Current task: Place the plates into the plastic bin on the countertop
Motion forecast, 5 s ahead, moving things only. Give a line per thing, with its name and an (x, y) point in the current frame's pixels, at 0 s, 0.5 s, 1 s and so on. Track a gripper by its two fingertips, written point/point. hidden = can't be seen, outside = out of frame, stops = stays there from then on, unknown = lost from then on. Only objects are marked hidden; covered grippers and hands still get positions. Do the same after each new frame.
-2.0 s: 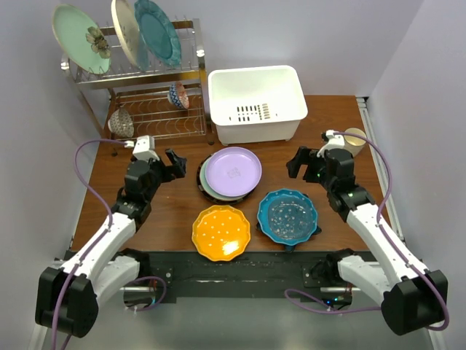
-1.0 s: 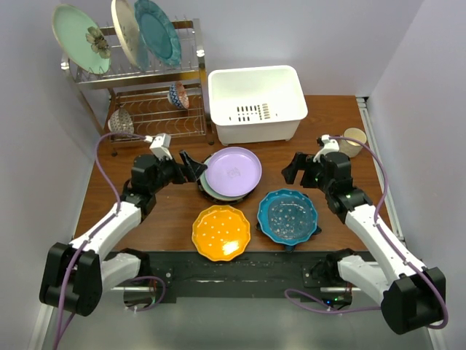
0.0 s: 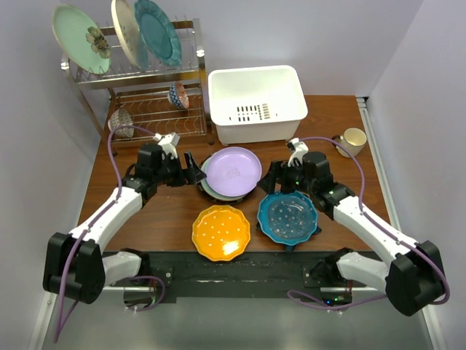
orange polka-dot plate: (221, 233) (221, 233) (221, 233) (221, 233) (221, 233) (221, 233) (222, 234) (223, 231) (223, 227) (226, 219) (230, 209)
robot's left gripper: (188, 177)/(205, 175) (185, 201)/(200, 198) (191, 210)/(202, 209) (197, 218)/(204, 218) (200, 218)/(202, 218) (200, 218)/(202, 218) (199, 219)/(201, 219) (200, 215)/(201, 215) (200, 211)/(201, 211) (202, 204)/(203, 204) (206, 189)/(207, 189)
robot's right gripper: (258, 183)/(276, 180) (255, 183)/(272, 180) (255, 188)/(272, 184) (255, 188)/(273, 184) (255, 188)/(273, 184) (254, 189)/(272, 185) (253, 190)/(270, 185) (251, 191)/(267, 186) (249, 193)/(264, 188) (247, 195)/(262, 190) (245, 196)/(258, 191)

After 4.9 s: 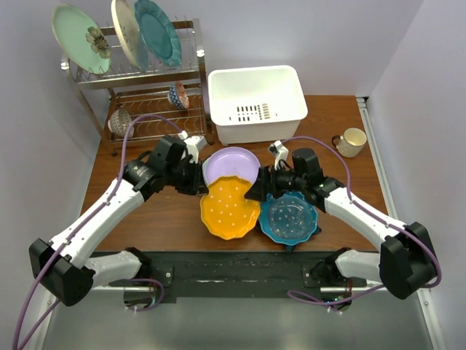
orange polka-dot plate: (230, 208) (225, 220) (225, 220) (225, 220) (225, 220) (225, 220) (230, 223) (228, 217) (225, 211) (229, 208) (231, 207)
purple plate: (233, 171) (226, 161) (228, 165) stops
robot's left gripper: (206, 190)/(207, 190) (210, 173)/(210, 173) (201, 181)/(210, 183) (195, 211)/(208, 212) (194, 209)/(207, 210) (205, 212)/(212, 213) (211, 214)/(213, 214) (202, 207)/(205, 207) (203, 201)/(205, 201) (209, 195)/(211, 196) (210, 195)/(212, 196)
robot's right gripper: (245, 196)/(258, 190) (242, 198)/(254, 194) (244, 201)/(257, 196) (245, 201)/(257, 196) (244, 202)/(257, 197) (245, 204)/(257, 198) (245, 203)/(257, 197) (244, 203)/(257, 197) (243, 203)/(255, 197) (240, 201)/(247, 196) (243, 203)/(244, 202)

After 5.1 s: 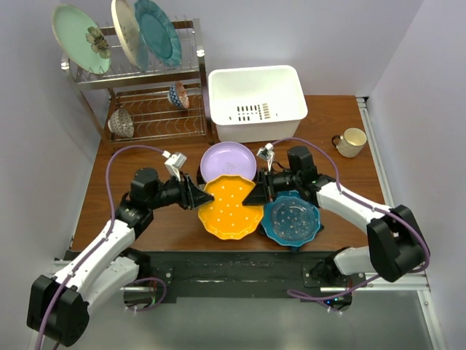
orange polka-dot plate: (231, 207) (234, 209) (237, 201) (234, 177) (237, 149) (239, 123) (239, 106) (243, 90) (244, 88) (245, 94) (247, 107)
robot's left gripper: (209, 194)/(213, 196) (177, 178)/(197, 178) (164, 186)/(186, 183) (168, 186)/(190, 184) (177, 185)/(197, 184) (181, 184)/(201, 184) (184, 186)/(203, 186) (186, 188)/(206, 189) stops
robot's right gripper: (243, 203)/(244, 201) (245, 205)/(247, 204) (250, 200)/(253, 199) (245, 175)/(248, 174) (245, 150)/(248, 150) (251, 124)/(255, 124) (252, 108)/(255, 109) (255, 92)/(258, 94) (254, 90)/(257, 92) (256, 97)/(260, 99) (257, 112)/(261, 114)

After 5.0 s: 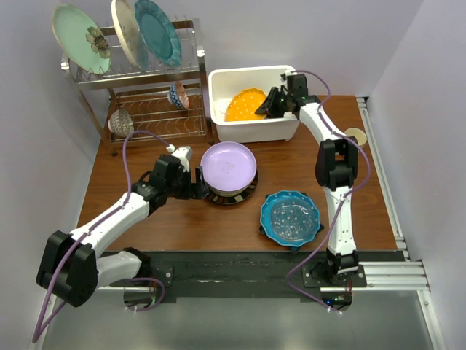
orange polka-dot plate: (247, 108) (249, 110) (250, 116) stops
robot's left gripper: (188, 190)/(207, 191) (190, 191)/(209, 192) (190, 191)/(209, 192) (190, 191)/(209, 192) (189, 191)/(208, 193) (187, 187)/(206, 188) (190, 181)/(207, 181) (197, 175)/(206, 175) (201, 173)/(205, 173) (203, 170)/(203, 170) (202, 167)/(202, 167)
robot's right gripper: (257, 112)/(261, 114) (257, 113)/(262, 117) (258, 116)/(270, 123) (261, 117)/(278, 123) (270, 91)/(289, 97) (274, 100)/(294, 105) (276, 111)/(295, 115) (269, 130)/(286, 134) (265, 145)/(283, 147) (263, 157)/(280, 159) (259, 164)/(273, 166)

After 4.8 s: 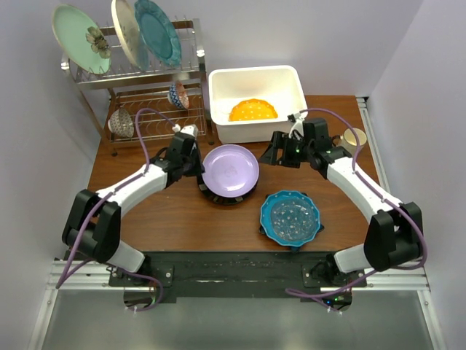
purple plate: (230, 171) (229, 169) (234, 171) (239, 170) (239, 170) (241, 171) (241, 156) (241, 134) (242, 111) (243, 97) (246, 91)
robot's left gripper: (203, 168)/(203, 168) (200, 166)/(200, 166) (206, 168)/(206, 168) (211, 165)/(211, 165) (204, 163)/(215, 162) (188, 166)/(207, 165) (174, 158)/(195, 157) (173, 160)/(195, 160) (174, 162)/(196, 162) (177, 165)/(198, 165) (178, 166)/(199, 166)
robot's right gripper: (259, 160)/(275, 162) (256, 167)/(269, 170) (253, 167)/(265, 170) (251, 170)/(255, 171) (252, 171)/(254, 171) (253, 172)/(255, 173) (254, 162)/(257, 162) (254, 133)/(257, 133) (256, 112)/(259, 113) (257, 101)/(259, 101) (259, 95)/(261, 96)

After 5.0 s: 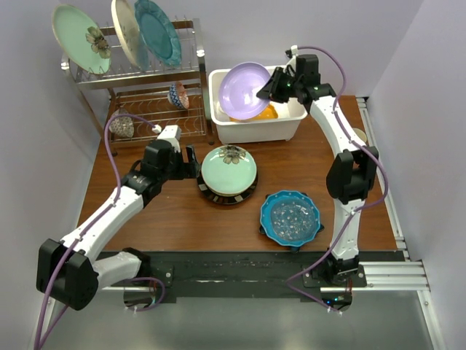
purple plate: (246, 91) (248, 91) (250, 98) (252, 102) (253, 107) (253, 110) stops
robot's left gripper: (178, 166)/(199, 166) (178, 167)/(199, 167) (178, 167)/(199, 167) (179, 168)/(200, 169) (180, 169)/(200, 169) (180, 169)/(201, 169) (180, 169)/(201, 170) (182, 171)/(202, 171) (186, 173)/(205, 173) (190, 175)/(207, 175) (198, 173)/(209, 172)
robot's right gripper: (259, 95)/(261, 96) (260, 95)/(263, 96) (263, 102)/(265, 103) (264, 105)/(266, 107) (262, 107)/(268, 110) (264, 106)/(280, 111) (269, 101)/(287, 106) (272, 80)/(289, 86) (262, 107)/(278, 111) (258, 136)/(273, 139) (259, 147)/(273, 150)

